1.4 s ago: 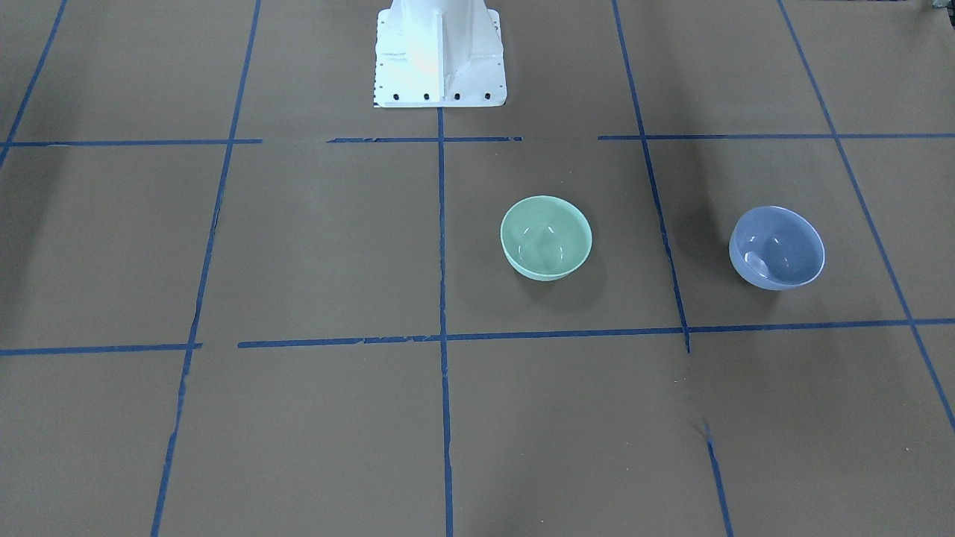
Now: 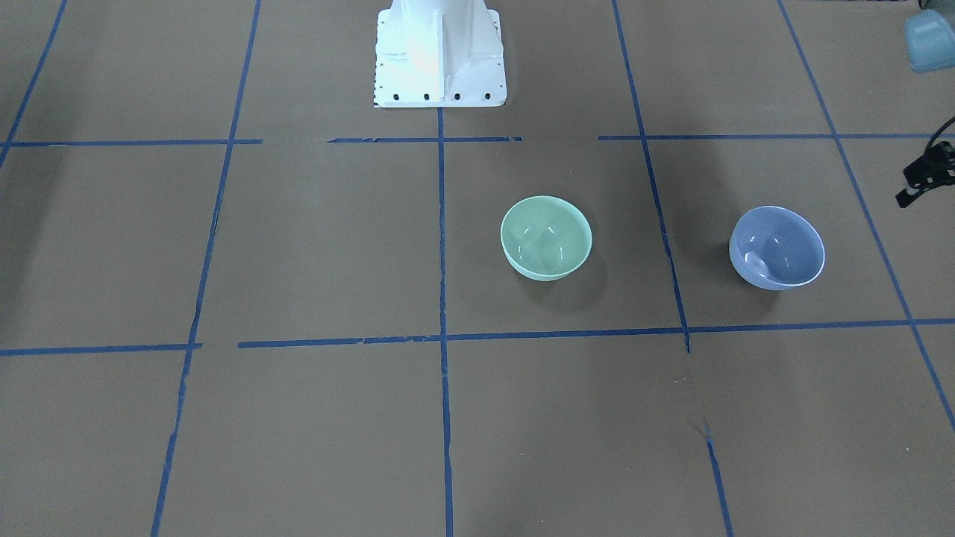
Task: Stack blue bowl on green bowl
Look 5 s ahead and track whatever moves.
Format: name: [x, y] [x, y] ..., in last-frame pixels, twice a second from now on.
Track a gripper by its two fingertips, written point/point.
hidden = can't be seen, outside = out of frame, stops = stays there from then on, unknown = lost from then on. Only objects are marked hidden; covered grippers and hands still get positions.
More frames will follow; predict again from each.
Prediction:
blue bowl: [777, 248] [777, 248] [777, 242] [775, 234] [774, 226] [795, 208] [830, 183] [785, 167] [648, 170] [601, 185] [559, 200]
robot's left gripper: outside/[898, 203] [862, 224]/[811, 224] [844, 242]/[796, 242] [827, 245]/[790, 244] [805, 239]/[802, 238] [854, 208]/[851, 208] [943, 183]/[939, 183] [831, 171]/[828, 171] [690, 177]/[687, 177] [625, 193]/[622, 193] [599, 204]/[596, 204]

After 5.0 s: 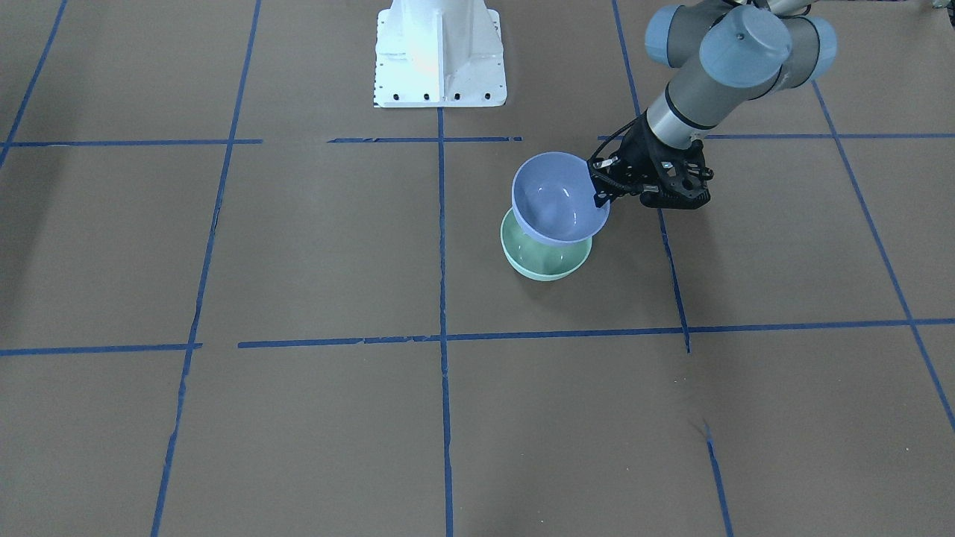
blue bowl: [560, 198] [556, 211] [552, 219] [549, 228] stops
robot's left gripper: [600, 203]/[597, 203] [595, 215]/[592, 215] [594, 218]/[591, 218] [596, 220]/[578, 218] [615, 217]/[568, 210] [703, 248]/[648, 232] [888, 259]/[821, 242] outside outside outside outside

